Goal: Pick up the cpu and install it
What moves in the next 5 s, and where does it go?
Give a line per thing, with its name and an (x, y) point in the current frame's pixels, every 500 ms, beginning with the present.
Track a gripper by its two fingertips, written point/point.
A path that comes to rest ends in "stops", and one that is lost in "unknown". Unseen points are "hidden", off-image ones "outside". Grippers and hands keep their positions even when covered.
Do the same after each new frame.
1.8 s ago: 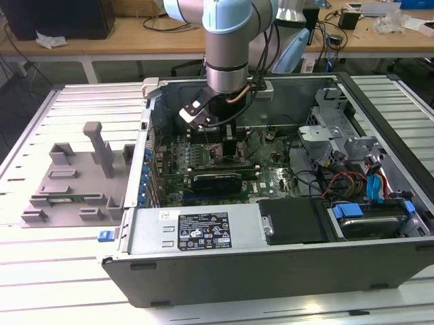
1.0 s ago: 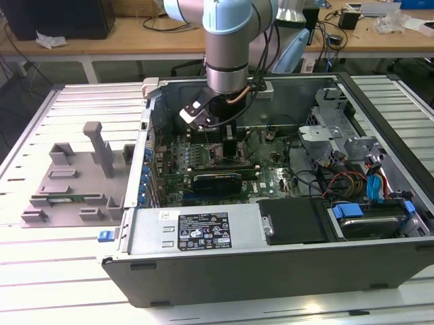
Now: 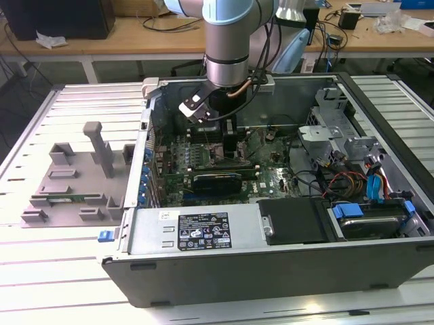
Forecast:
gripper: (229, 158)/(227, 143) (228, 155)/(227, 147) (228, 152)/(228, 151) (228, 148)/(228, 148) (228, 142)/(228, 142) (228, 142)/(228, 141) (228, 142)/(228, 141) (228, 141)/(228, 140) (229, 138)/(229, 138) stops

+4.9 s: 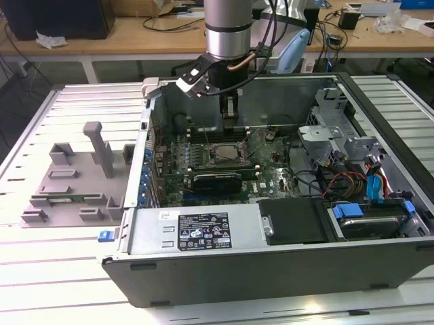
gripper: (229, 135)/(229, 135) (230, 135)/(230, 135) (231, 131)/(231, 131) (231, 128)/(231, 128) (232, 128)/(232, 128) (240, 128)/(240, 128) (248, 128)/(248, 128) (258, 128)/(258, 127) (272, 128)/(272, 127) (275, 130)/(275, 130) (274, 134)/(274, 134)

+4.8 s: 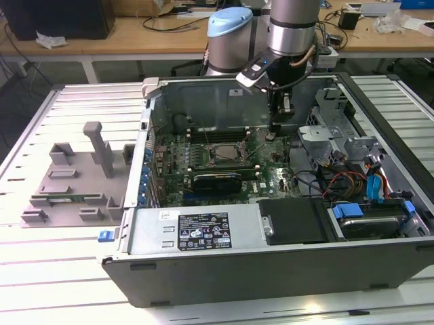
metal CPU socket cover frame: (254, 143) (254, 143) (253, 143) (249, 143) (246, 142) (242, 142) (236, 145) (227, 152) stops
gripper: (274, 133)/(274, 132) (272, 137)/(272, 137) (271, 139)/(270, 139) (268, 139)/(268, 139) (261, 139)/(261, 139) (252, 139)/(252, 139) (243, 140)/(243, 140) (241, 140)/(241, 140) (238, 141)/(238, 140) (234, 144)/(234, 143) (232, 144)/(232, 144)

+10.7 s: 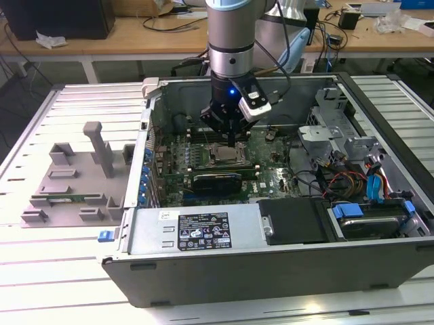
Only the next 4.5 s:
gripper: (233, 145)/(233, 146) (231, 146)/(231, 146) (222, 146)/(222, 146) (215, 147)/(214, 147) (214, 152)/(214, 152) (214, 155)/(214, 155) (216, 155)/(215, 155) (218, 155)/(217, 155) stops

